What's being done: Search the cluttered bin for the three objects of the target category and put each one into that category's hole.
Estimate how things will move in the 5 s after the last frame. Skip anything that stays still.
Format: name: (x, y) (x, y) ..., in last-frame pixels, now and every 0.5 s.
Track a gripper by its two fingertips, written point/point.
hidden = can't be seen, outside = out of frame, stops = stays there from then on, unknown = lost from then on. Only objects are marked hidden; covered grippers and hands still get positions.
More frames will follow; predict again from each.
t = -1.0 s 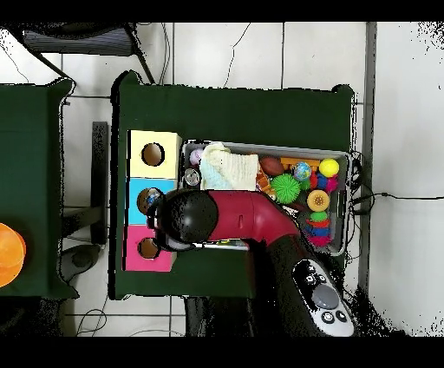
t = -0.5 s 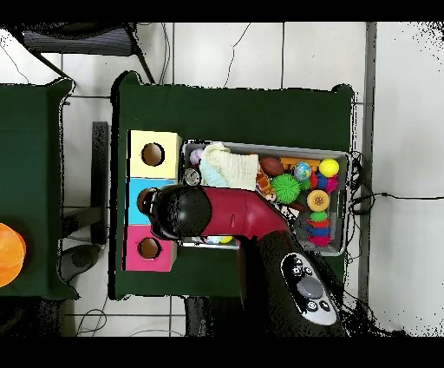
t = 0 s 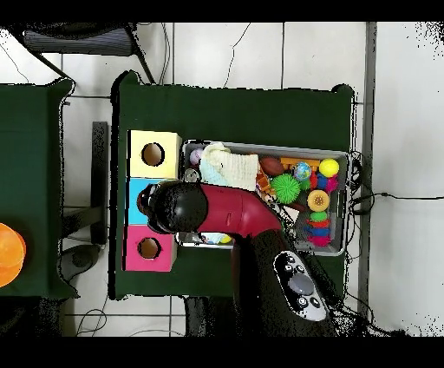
gripper: (164, 195)/(164, 195) (159, 199)/(159, 199) (158, 202)/(158, 202) (164, 201)/(164, 201) (176, 184)/(176, 184) (184, 161)/(198, 166) (194, 157)/(209, 162) (207, 163)/(207, 163) (204, 158)/(218, 163) (219, 152)/(233, 157) (241, 138)/(255, 144)

